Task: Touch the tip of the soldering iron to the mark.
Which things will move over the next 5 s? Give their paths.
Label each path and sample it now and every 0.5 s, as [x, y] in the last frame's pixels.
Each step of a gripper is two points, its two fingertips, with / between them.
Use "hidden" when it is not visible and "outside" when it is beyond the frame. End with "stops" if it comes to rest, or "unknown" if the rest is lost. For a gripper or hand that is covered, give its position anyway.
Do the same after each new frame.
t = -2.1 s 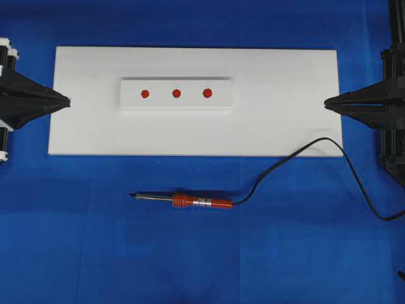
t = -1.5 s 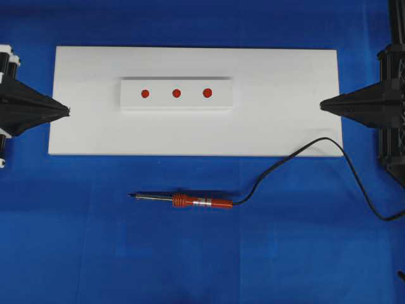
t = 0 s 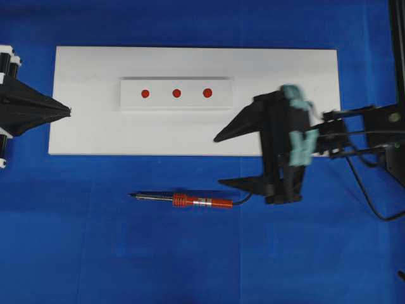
red-handled soldering iron: [181, 200] [181, 200] [181, 200] [181, 200] [179, 202] [181, 199] [185, 190] [184, 172] [191, 107] [195, 82] [208, 80]
robot's right gripper: [221, 190]/[218, 139] [196, 212]/[197, 168] [201, 221]/[203, 180] [200, 222]/[201, 186] [195, 207]/[195, 201] [199, 204]/[199, 198] [205, 198]/[206, 192] [203, 178]/[203, 171] [209, 112]/[210, 105] [214, 83]/[215, 77] [222, 84]/[223, 78]

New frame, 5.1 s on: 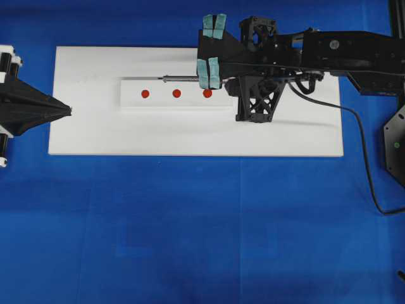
red-handled soldering iron: [211, 80] [206, 81] [193, 92] [191, 93] [188, 94] [187, 94] [188, 88] [191, 77] [196, 68] [211, 70] [226, 72]
robot's right gripper: [226, 84]/[227, 78] [224, 84]/[225, 78] [213, 94]/[213, 88] [210, 97]/[211, 92] [210, 98]/[211, 92] [210, 97]/[211, 92] [211, 95]/[211, 89] [214, 74]/[215, 68] [216, 71]/[217, 65] [242, 77]/[244, 71] [247, 78]/[248, 72]

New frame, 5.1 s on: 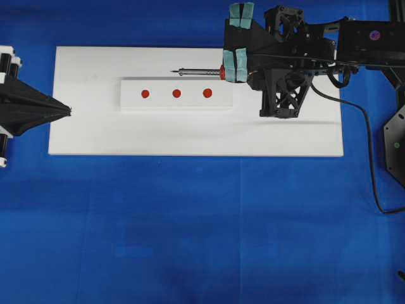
red-handled soldering iron: [228, 73] [224, 80] [219, 92] [217, 96] [217, 96] [217, 96] [219, 90] [220, 79] [223, 73] [235, 75] [247, 78]
robot's right gripper: [247, 78]/[249, 71] [247, 79]/[248, 73] [242, 96]/[243, 91] [241, 100]/[242, 94] [241, 100]/[242, 94] [241, 100]/[242, 94] [242, 99]/[243, 93] [242, 77]/[244, 71] [243, 75]/[244, 69] [264, 79]/[265, 73] [276, 80]/[278, 74]

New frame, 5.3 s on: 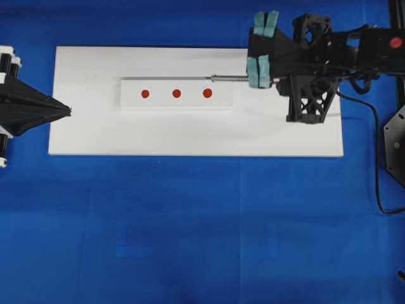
red-handled soldering iron: [255, 79] [252, 91] [251, 94] [251, 93] [251, 92] [251, 91] [252, 94] [254, 97] [247, 119] [235, 153] [223, 186]
robot's right gripper: [279, 84]/[280, 78] [275, 97]/[276, 91] [276, 97]/[277, 92] [276, 98]/[277, 92] [276, 98]/[277, 92] [275, 90]/[277, 84] [282, 72]/[284, 66] [279, 84]/[281, 78] [274, 150]/[276, 144] [280, 188]/[282, 181] [241, 191]/[243, 185]

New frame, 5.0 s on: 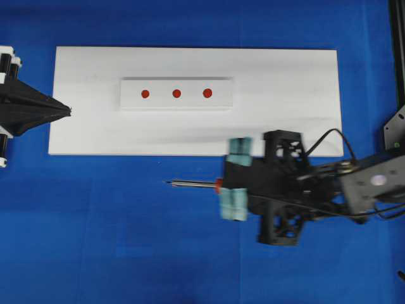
red-handled soldering iron: [224, 186] [188, 182] [184, 190] [189, 202] [190, 207] stops
robot's left gripper: [69, 107]/[68, 113] [68, 107]/[67, 112] [69, 109]/[68, 114] [65, 108]/[64, 113] [64, 107]/[63, 113] [63, 107]/[62, 112] stops
robot's right gripper: [244, 192]/[245, 185] [198, 188]/[200, 182] [197, 194]/[198, 189] [206, 209]/[207, 204] [207, 214]/[207, 209] [207, 215]/[208, 210] [206, 229]/[214, 188] [211, 215]/[222, 166] [209, 174]/[223, 126] [209, 126]/[224, 80] [253, 123]/[266, 76]

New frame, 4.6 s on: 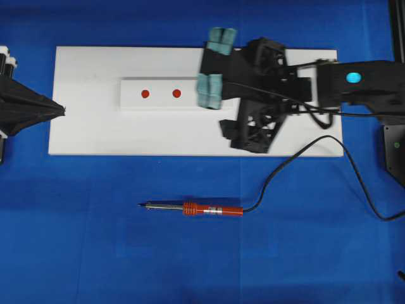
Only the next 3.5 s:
robot's right gripper: [217, 126]/[231, 80] [267, 123]/[278, 75] [320, 125]/[326, 78] [327, 127]/[332, 82] stops

